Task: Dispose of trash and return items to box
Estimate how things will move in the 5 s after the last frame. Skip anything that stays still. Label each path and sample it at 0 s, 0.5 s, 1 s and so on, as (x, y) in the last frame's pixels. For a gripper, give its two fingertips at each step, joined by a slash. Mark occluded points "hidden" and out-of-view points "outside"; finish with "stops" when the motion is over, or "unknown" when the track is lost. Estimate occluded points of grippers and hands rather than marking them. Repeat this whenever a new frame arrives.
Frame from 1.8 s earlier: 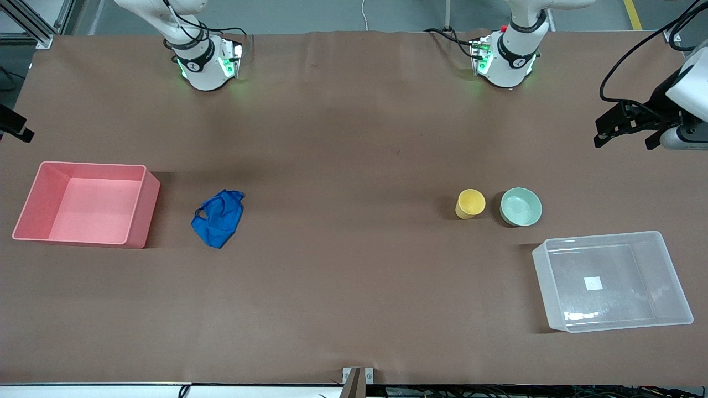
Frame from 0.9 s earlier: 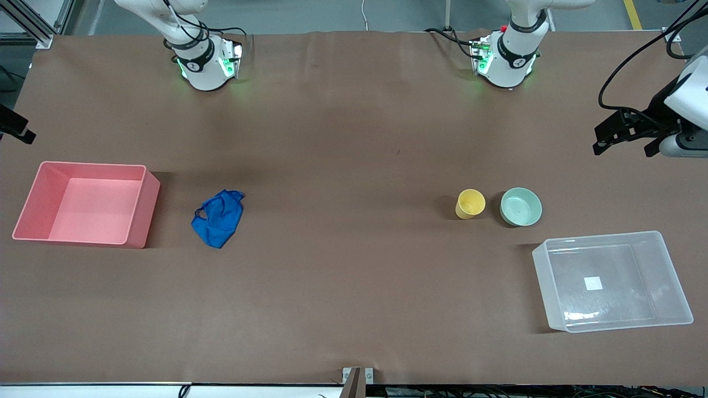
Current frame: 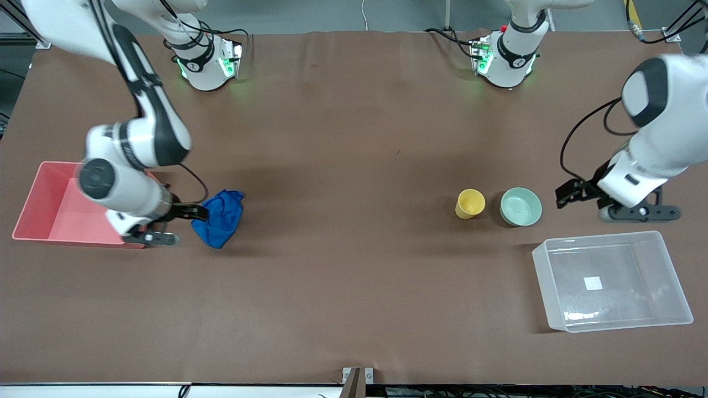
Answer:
crumpled blue cloth: (218, 218) (218, 218) (218, 218) (206, 210) (118, 190) (94, 189) (103, 197) (107, 201) stops
mint green bowl: (521, 207) (521, 207) (521, 207) (520, 207) (514, 212) (513, 216) (525, 224) (565, 250) (588, 272) (589, 283) (583, 284)
robot's left gripper: (559, 205)/(597, 206) (534, 223)/(566, 223) (525, 222)/(553, 221) (517, 215)/(542, 214) (525, 216)/(530, 216) (527, 217)/(529, 217) (538, 225)/(539, 225) (585, 253)/(587, 253) (616, 278)/(618, 278) (608, 286)/(609, 286) (598, 292)/(613, 292)
robot's right gripper: (171, 216)/(203, 217) (201, 220)/(229, 220) (211, 220)/(224, 221) (209, 214)/(212, 214) (114, 190)/(118, 190) (69, 192)/(73, 192) (97, 198)/(106, 197) (56, 198)/(88, 196) outside/(38, 181) outside/(12, 137) outside/(19, 140)

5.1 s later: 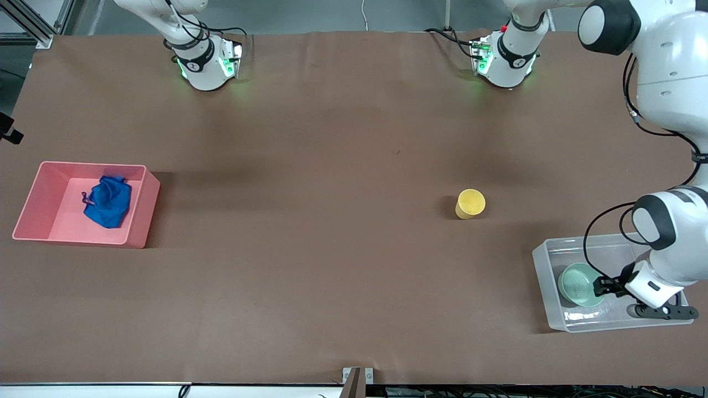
yellow cup: (470, 203) (470, 203) (470, 203) (470, 203) (470, 203) (480, 217) (541, 241) (594, 266) (592, 278) (583, 283) (582, 284)
robot's left gripper: (598, 294)/(617, 295) (603, 258)/(643, 262) (532, 215)/(567, 219) (480, 203)/(509, 209) (471, 207)/(486, 211) (485, 220)/(486, 221) (551, 243)/(552, 243) (617, 274)/(618, 275) (605, 283)/(606, 283) (595, 288)/(606, 290) (617, 267)/(657, 274)

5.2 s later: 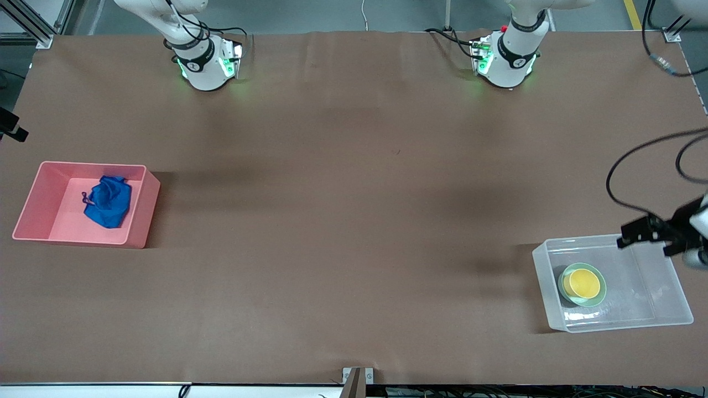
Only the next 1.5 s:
robot's left gripper: (620, 245)/(662, 253) (596, 177)/(641, 182) (611, 153)/(659, 157) (606, 147)/(653, 151)

